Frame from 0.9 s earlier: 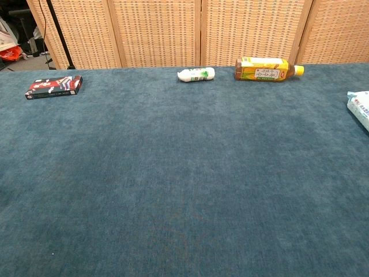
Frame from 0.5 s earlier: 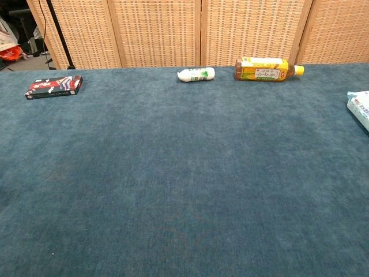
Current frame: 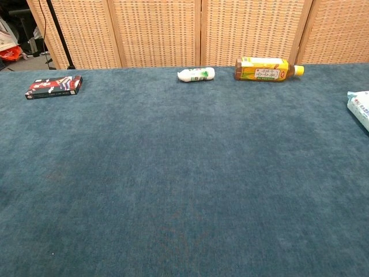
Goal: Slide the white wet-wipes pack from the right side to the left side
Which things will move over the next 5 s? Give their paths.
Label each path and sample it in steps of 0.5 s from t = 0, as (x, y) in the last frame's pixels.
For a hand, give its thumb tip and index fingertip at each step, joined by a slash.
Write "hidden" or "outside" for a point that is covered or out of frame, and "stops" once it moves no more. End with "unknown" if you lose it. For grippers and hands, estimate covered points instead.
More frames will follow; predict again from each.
white wet-wipes pack: (362, 110) (362, 110) (362, 110) (360, 111) (339, 120) (281, 130) (226, 143) (187, 149) (154, 154) (139, 155) (138, 154)
right robot hand: outside outside outside outside (361, 88)/(347, 90) (318, 90)/(280, 93) (258, 98)/(223, 102) (216, 103)/(184, 108) (177, 105)/(149, 110) (168, 83)/(139, 84) (297, 27)/(252, 47)

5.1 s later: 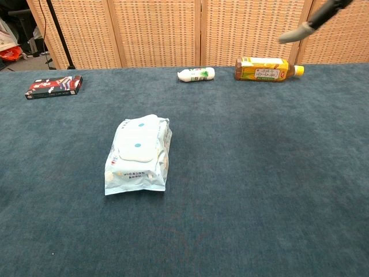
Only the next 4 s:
white wet-wipes pack: (138, 154) (138, 154) (138, 154) (137, 153) (125, 148) (78, 133) (29, 129) (8, 127) (5, 126)
left robot hand: outside (29, 94)/(90, 13) (96, 151)/(165, 109) (129, 180)/(174, 166) (116, 167)/(129, 161) (67, 147)/(76, 140) (19, 142)/(25, 134) (0, 138)/(6, 128) (0, 129)/(34, 104)

